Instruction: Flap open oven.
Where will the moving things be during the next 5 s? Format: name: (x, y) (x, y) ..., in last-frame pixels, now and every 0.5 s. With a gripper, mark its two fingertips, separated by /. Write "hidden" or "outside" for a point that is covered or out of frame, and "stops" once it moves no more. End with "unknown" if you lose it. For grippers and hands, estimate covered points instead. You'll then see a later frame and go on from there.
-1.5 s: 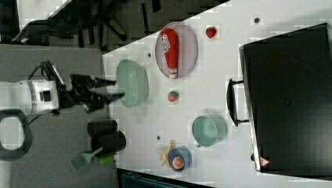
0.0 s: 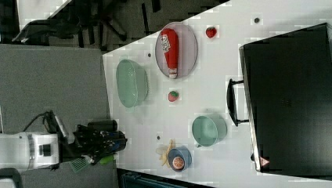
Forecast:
oven door with black handle: (246, 101) (246, 101) (246, 101) (246, 101) (246, 101) (246, 101) (245, 101) (243, 101) (239, 101) (235, 101) (235, 100)
robot gripper: (122, 135)/(127, 140) (153, 126)/(158, 130) (184, 117)/(189, 120) (213, 109)/(219, 110) (229, 106)/(234, 107) (242, 104)/(247, 105) (239, 104)/(243, 105) (236, 104)/(239, 104) (228, 104)/(231, 104) (221, 103)/(223, 103) (222, 104)/(225, 104)

